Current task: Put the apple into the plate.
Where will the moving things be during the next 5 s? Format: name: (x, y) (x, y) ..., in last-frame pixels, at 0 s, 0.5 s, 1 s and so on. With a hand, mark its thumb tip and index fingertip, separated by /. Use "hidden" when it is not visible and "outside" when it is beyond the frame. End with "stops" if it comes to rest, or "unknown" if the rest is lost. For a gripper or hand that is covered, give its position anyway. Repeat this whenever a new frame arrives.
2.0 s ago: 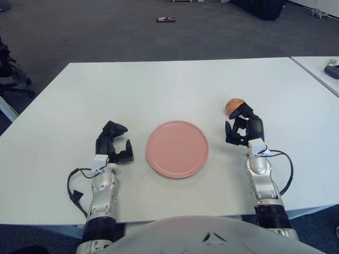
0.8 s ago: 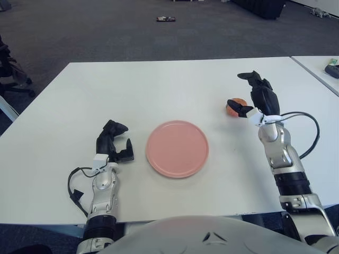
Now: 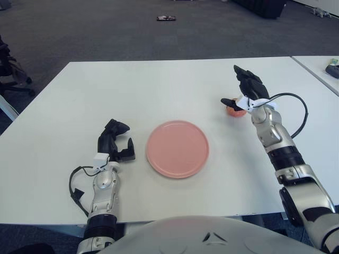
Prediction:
red-yellow apple: (236, 107) (236, 107) (236, 107) (237, 107) (237, 107) (239, 107) (241, 106) (241, 106) (241, 105) (239, 101) (226, 96)
right robot hand: (221, 100)/(235, 66) (220, 105)/(231, 76) (222, 109)/(232, 82) (224, 112)/(234, 89) (226, 114)/(236, 94) (230, 114)/(240, 97) (232, 113)/(243, 98) (232, 112)/(243, 97) (231, 110)/(243, 96) (229, 107)/(239, 93) (219, 105)/(223, 85)

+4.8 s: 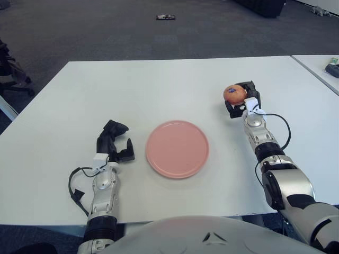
red-yellow apple: (235, 95) (212, 97) (195, 117) (192, 131) (189, 138) stops
right robot hand: (226, 102)/(235, 85) (207, 109)/(207, 85) (195, 132)/(185, 105) (197, 147)/(179, 122) (194, 152)/(176, 130) (193, 153)/(177, 128) (193, 154)/(176, 126) (192, 155)/(173, 118) (197, 147)/(179, 105) (212, 132)/(198, 87) (225, 122)/(216, 83)

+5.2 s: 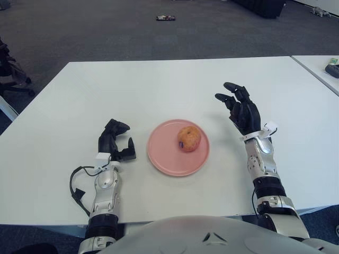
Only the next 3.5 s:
right robot hand: (230, 117)/(224, 85) (235, 110)/(229, 101) (229, 114)/(227, 110) (227, 117)/(226, 114) (226, 120)/(225, 116) (225, 122)/(224, 119) stops

